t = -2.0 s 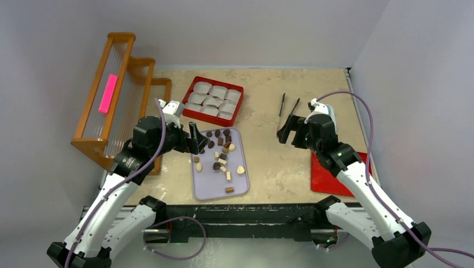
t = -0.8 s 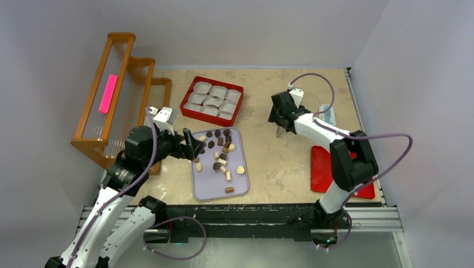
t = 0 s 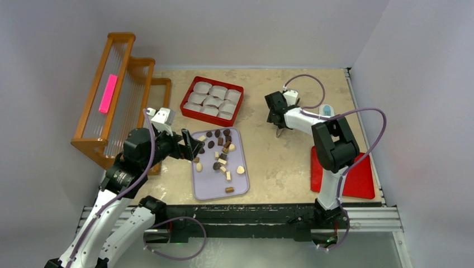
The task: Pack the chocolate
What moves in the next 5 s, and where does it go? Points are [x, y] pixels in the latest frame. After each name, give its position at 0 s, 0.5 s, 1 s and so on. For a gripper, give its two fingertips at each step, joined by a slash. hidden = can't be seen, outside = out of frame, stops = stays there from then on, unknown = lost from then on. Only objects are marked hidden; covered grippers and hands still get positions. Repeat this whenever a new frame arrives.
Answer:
black-tipped metal tongs: [285, 115] [285, 115] [284, 115] [283, 119] [269, 121] [254, 128] [243, 138] [243, 140] [245, 141] [248, 148] [247, 150]
robot's left gripper: [183, 136]/[203, 142] [183, 136]/[203, 142] [182, 136]/[203, 142] [182, 137]/[202, 142] [184, 136]/[204, 140] [197, 117]/[215, 120] [203, 121]/[221, 122] [200, 125]/[218, 127] [190, 128]/[209, 132] [182, 135]/[203, 139] [178, 134]/[200, 137]
robot's right gripper: [276, 119]/[290, 123] [278, 117]/[289, 121] [279, 117]/[287, 120] [281, 122]/[288, 123] [269, 123]/[276, 122] [247, 136]/[252, 133] [233, 144]/[238, 140] [237, 142]/[242, 137] [242, 144]/[247, 140] [248, 153]/[253, 148] [246, 153]/[251, 148]

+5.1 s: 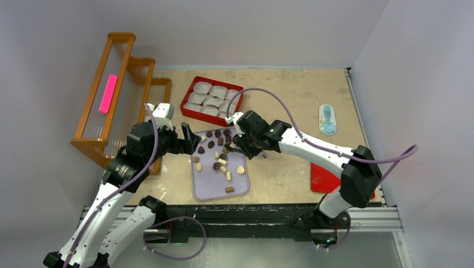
black-tipped metal tongs: [247, 150] [246, 151] [245, 151] [244, 147] [239, 124] [240, 105] [239, 102] [239, 100] [242, 100] [248, 115] [248, 146]
round white chocolate: [232, 147] [233, 146] [233, 144] [231, 140] [224, 114] [229, 95] stops
robot's right gripper: [246, 154]/[251, 149] [246, 154]/[251, 149] [246, 154]/[250, 150] [247, 152]/[251, 148] [237, 124]/[241, 121] [242, 107]/[246, 105] [240, 102]/[244, 100] [239, 102]/[246, 98] [244, 101]/[250, 98] [248, 122]/[254, 118] [249, 152]/[254, 147]

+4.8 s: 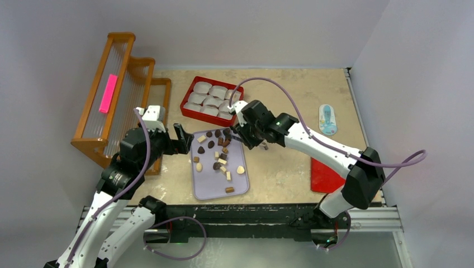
black-tipped metal tongs: [247, 139] [250, 158] [255, 167] [256, 170] [256, 171] [252, 166] [239, 140] [230, 109] [227, 99] stops
heart-shaped white chocolate: [241, 170] [241, 170] [241, 170] [241, 170] [241, 170] [237, 164] [221, 130] [216, 96] [216, 88] [216, 90] [217, 92]
robot's right gripper: [246, 142]/[251, 137] [253, 165]/[258, 158] [256, 171]/[261, 164] [256, 175]/[261, 168] [256, 175]/[259, 171] [253, 169]/[256, 165] [240, 142]/[243, 138] [228, 106]/[232, 103] [224, 100]/[228, 98] stops

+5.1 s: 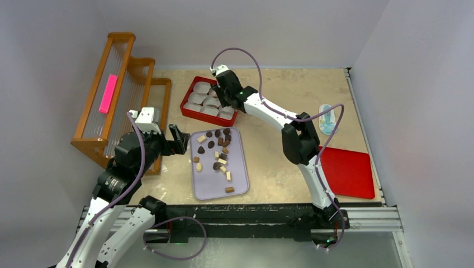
black-tipped metal tongs: [226, 100] [230, 95] [235, 123] [240, 153] [242, 166] [242, 169] [241, 170] [240, 165] [234, 147] [225, 110] [214, 97]
small white chocolate block: [223, 169] [223, 169] [223, 169] [223, 169] [223, 169] [223, 169] [224, 168] [221, 163] [213, 139] [210, 97] [203, 84]
robot's right gripper: [224, 100]/[230, 96] [232, 99]/[239, 95] [238, 126]/[244, 122] [241, 158]/[246, 152] [244, 172]/[249, 166] [243, 174]/[248, 168] [242, 174]/[244, 170] [241, 170]/[244, 166] [233, 150]/[236, 147] [227, 109]/[231, 107] [214, 99]/[217, 97]

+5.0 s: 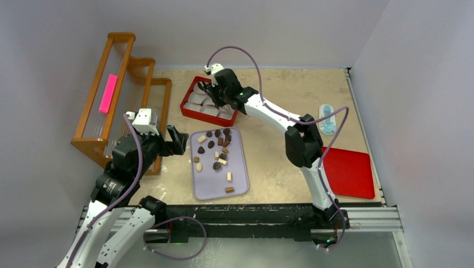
black-tipped metal tongs: [214, 97] [213, 96] [213, 96] [213, 93] [218, 89] [229, 115] [231, 144] [241, 162] stops
robot's right gripper: [214, 99]/[218, 97] [212, 97]/[216, 95] [212, 98]/[216, 96] [211, 98]/[216, 95] [217, 88]/[222, 85] [229, 120]/[234, 116] [233, 150]/[237, 145] [242, 167]/[245, 161] [245, 169]/[249, 162] [243, 169]/[247, 163] [242, 169]/[244, 165]

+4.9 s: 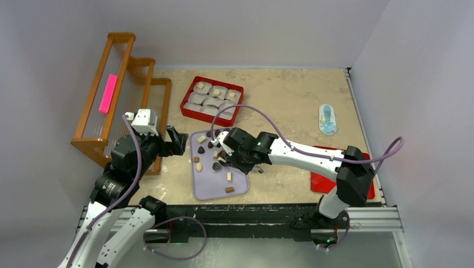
black-tipped metal tongs: [241, 164] [241, 161] [241, 137] [236, 115] [234, 110] [236, 111] [237, 111] [238, 111] [240, 111] [241, 119] [239, 136]
oblong white chocolate: [221, 160] [220, 153] [221, 123] [219, 100] [221, 98] [225, 101] [226, 102] [228, 103] stops
robot's right gripper: [242, 169]/[245, 164] [241, 166]/[244, 162] [242, 140]/[245, 137] [236, 116]/[240, 113] [234, 112]/[237, 109] [238, 114]/[241, 111] [238, 114]/[242, 111] [237, 113]/[242, 110] [238, 112]/[243, 109] [240, 130]/[245, 127] [242, 156]/[246, 151]

